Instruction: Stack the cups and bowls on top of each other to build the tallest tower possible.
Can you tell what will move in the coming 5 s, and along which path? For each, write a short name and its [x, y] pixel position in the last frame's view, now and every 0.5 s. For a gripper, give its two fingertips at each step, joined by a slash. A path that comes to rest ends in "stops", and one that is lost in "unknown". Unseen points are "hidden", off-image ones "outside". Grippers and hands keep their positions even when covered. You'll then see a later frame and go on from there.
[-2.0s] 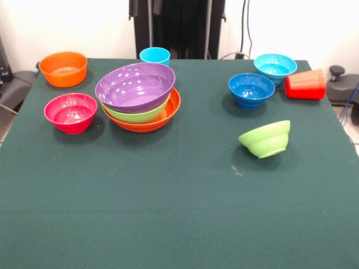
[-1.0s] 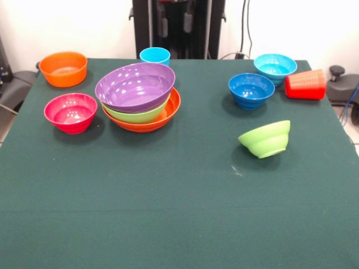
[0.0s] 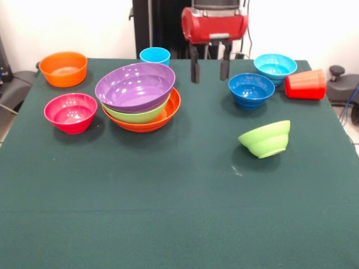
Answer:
gripper: [223, 79]/[202, 82] [236, 94]/[216, 95] [220, 98]/[200, 99] [214, 96]/[195, 97] [214, 89]/[194, 89] [216, 86]/[195, 85] [225, 86]/[204, 86] [237, 84]/[216, 86] [246, 84]/[225, 86] [261, 87]/[242, 90] [268, 88]/[251, 92]

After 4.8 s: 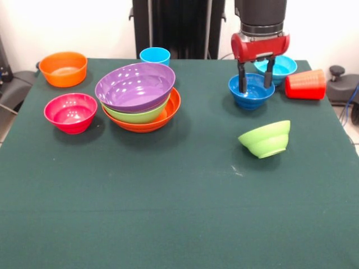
gripper: [266, 87]/[248, 91] [266, 88]/[249, 92] [259, 88]/[242, 92] [253, 88]/[236, 91] [248, 88]/[231, 90] [249, 92]/[232, 95] [245, 97]/[229, 99] [242, 99]/[226, 101] [233, 100]/[218, 102] stops

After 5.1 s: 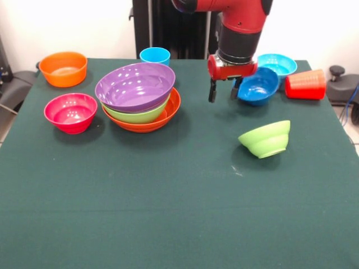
gripper: [232, 100]/[217, 102] [233, 98]/[217, 100] [230, 96]/[213, 97] [223, 93]/[205, 94] [228, 88]/[210, 89] [238, 81]/[221, 83] [254, 77]/[238, 80] [261, 75]/[246, 78] [257, 77]/[241, 80] [253, 80]/[238, 83] [249, 86]/[234, 88]

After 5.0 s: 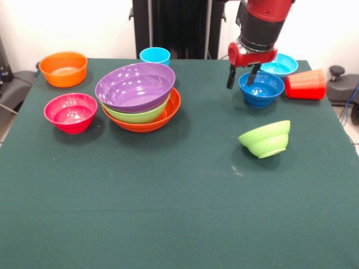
dark blue bowl: [261, 89] [261, 89] [255, 87] [251, 86] [250, 85] [250, 85] [244, 88] [230, 82] [221, 73] [212, 49] [207, 18]
gripper: [249, 85]/[234, 88] [247, 93]/[233, 95] [242, 96]/[228, 98] [240, 96]/[226, 98] [237, 96]/[229, 97] [236, 96]/[230, 97] [233, 92]/[233, 92] [210, 69]/[210, 69] [203, 63]/[203, 63] [192, 39]/[192, 39] [181, 3]/[181, 3]

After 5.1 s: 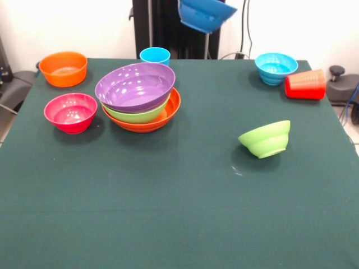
dark blue bowl: [206, 12] [174, 0] [144, 0] [144, 9] [145, 14] [139, 18] [141, 22] [140, 26] [136, 33] [135, 41] [139, 50]
gripper: outside outside outside outside outside [112, 5]/[112, 5] [114, 9]/[114, 9] [117, 13]/[117, 13] [110, 22]/[110, 22] [109, 32]/[109, 32] [114, 41]/[114, 41]

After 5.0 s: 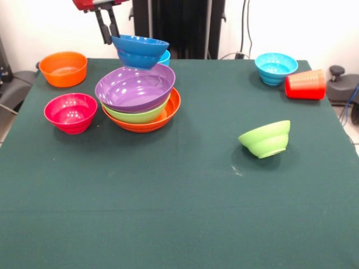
dark blue bowl: [140, 51] [145, 57] [146, 61] [145, 61] [141, 64] [137, 69] [142, 73] [147, 74] [145, 76] [145, 78] [150, 80]
gripper: [116, 43]/[116, 43] [121, 50]/[121, 50] [122, 53]/[122, 53] [121, 54]/[121, 54] [117, 56]/[117, 56] [114, 61]/[114, 61] [120, 66]/[120, 66] [126, 68]/[126, 68] [122, 69]/[122, 69] [125, 73]/[125, 73] [127, 75]/[127, 75]

